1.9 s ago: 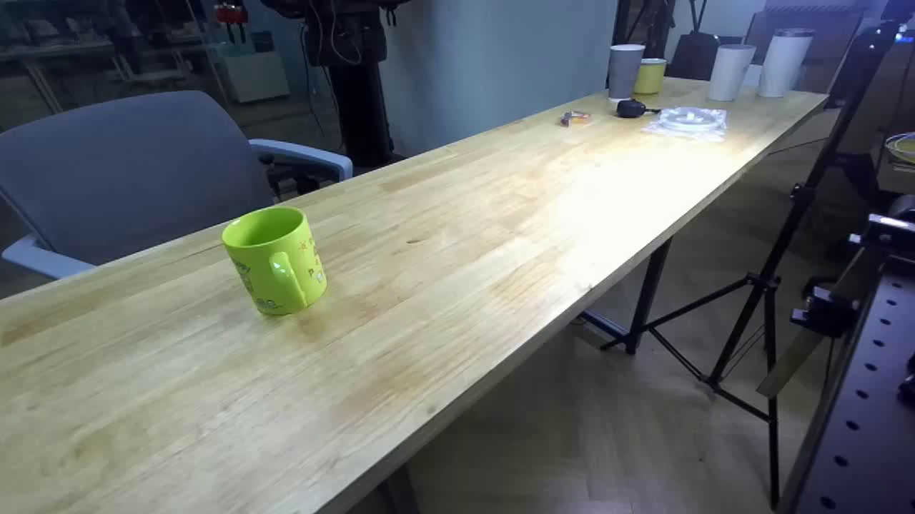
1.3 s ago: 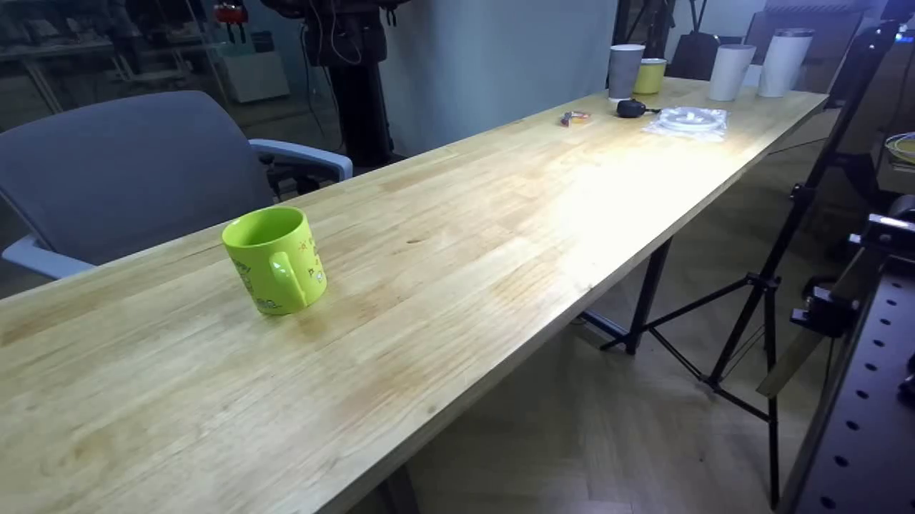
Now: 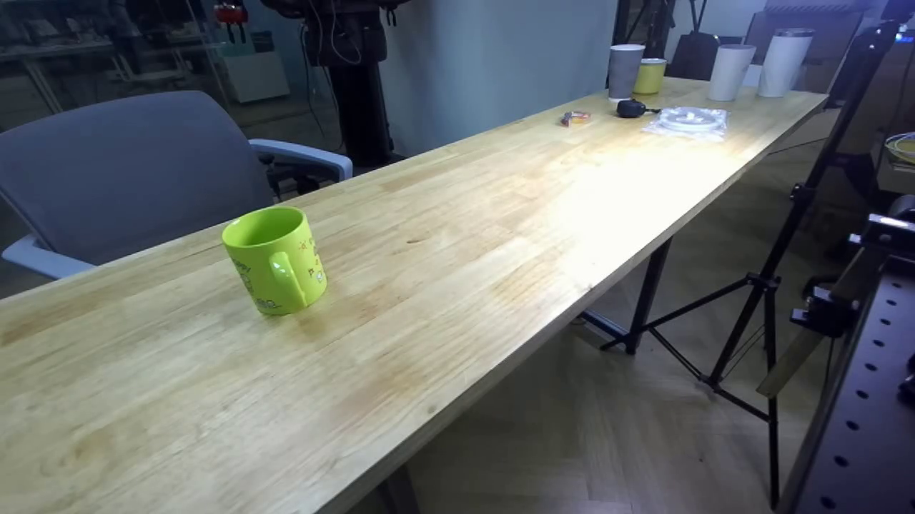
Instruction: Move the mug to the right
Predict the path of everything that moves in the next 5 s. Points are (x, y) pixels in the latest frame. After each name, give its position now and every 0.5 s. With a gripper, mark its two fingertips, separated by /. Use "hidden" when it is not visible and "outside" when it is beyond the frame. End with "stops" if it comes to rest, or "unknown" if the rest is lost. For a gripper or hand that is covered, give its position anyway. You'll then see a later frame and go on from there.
gripper: outside outside outside outside outside (394, 24)/(287, 47) (384, 58)/(292, 80) (375, 65)/(291, 88) (375, 65)/(291, 87) (375, 64)/(291, 86) (369, 75)/(284, 95)

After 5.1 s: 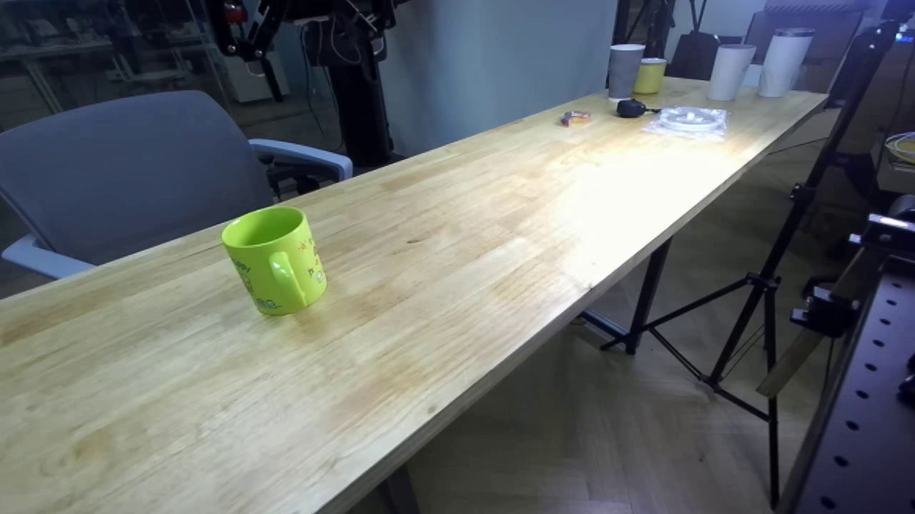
green patterned mug: (274, 261) (274, 261) (274, 261) (274, 261) (274, 261) (274, 261) (274, 261) (274, 261) (275, 260) (282, 250) (276, 234)
gripper: (367, 79)/(281, 98) (362, 106)/(279, 123) (363, 122)/(286, 139) (357, 139)/(283, 158) (344, 164)/(270, 187) (337, 184)/(264, 210) (342, 197)/(270, 223) (344, 212)/(280, 236) (331, 225)/(303, 236) (317, 223)/(310, 226) (311, 208)/(304, 211)

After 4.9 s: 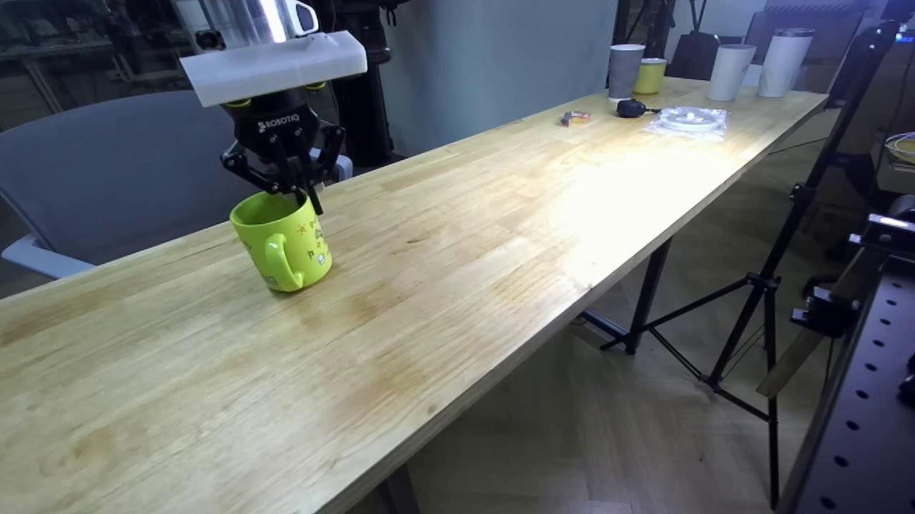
green patterned mug: (280, 240) (270, 215) (335, 171) (427, 136) (472, 130) (484, 147) (494, 164) (506, 175) (518, 184) stops
gripper: (316, 214)/(309, 217) (302, 191)/(295, 193) (358, 152)/(352, 154) (455, 117)/(449, 118) (506, 111)/(500, 113) (512, 131)/(505, 132) (527, 149)/(521, 150) (545, 165)/(539, 165) (551, 168)/(543, 169) (558, 152)/(521, 157) (526, 87)/(466, 95)

